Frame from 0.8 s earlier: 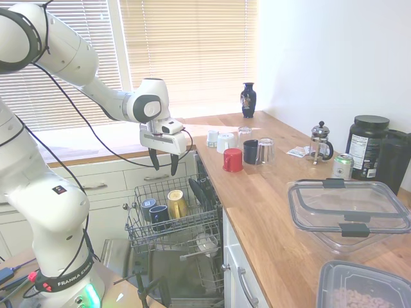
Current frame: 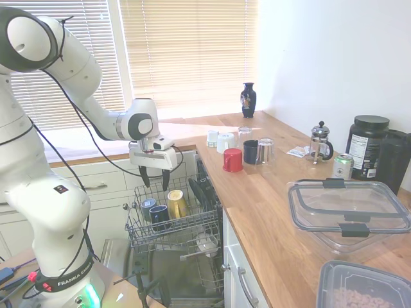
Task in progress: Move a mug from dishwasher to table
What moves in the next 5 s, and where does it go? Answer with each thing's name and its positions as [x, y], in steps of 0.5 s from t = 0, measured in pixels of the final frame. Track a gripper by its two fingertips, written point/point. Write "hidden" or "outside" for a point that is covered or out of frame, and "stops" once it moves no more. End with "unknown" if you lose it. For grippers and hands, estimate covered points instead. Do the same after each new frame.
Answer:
dark blue mug: [160, 218] [160, 218] [160, 218] [160, 218] [160, 218] [160, 218] [160, 217] [160, 217] [160, 216] [161, 211] [162, 196]
gripper: [166, 189]/[150, 186] [160, 202]/[144, 202] [159, 206]/[142, 207] [162, 221]/[145, 223] [163, 227]/[146, 229] [164, 227]/[147, 229] [164, 224]/[151, 225] [162, 224]/[155, 224] [158, 224]/[157, 224] [159, 220]/[158, 220] [159, 202]/[158, 202]

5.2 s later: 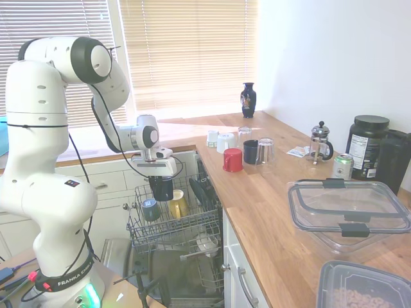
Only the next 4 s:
dark blue mug: [162, 189] [173, 171] [186, 167] [199, 171] [210, 173] [219, 173] [228, 173] [232, 173] [232, 174]
gripper: [160, 195]/[159, 195] [167, 176]/[166, 176] [182, 169]/[181, 168] [195, 175]/[194, 175] [204, 178]/[203, 177] [213, 180]/[212, 179] [221, 180]/[220, 179] [225, 181]/[224, 181] [225, 182]/[222, 181]

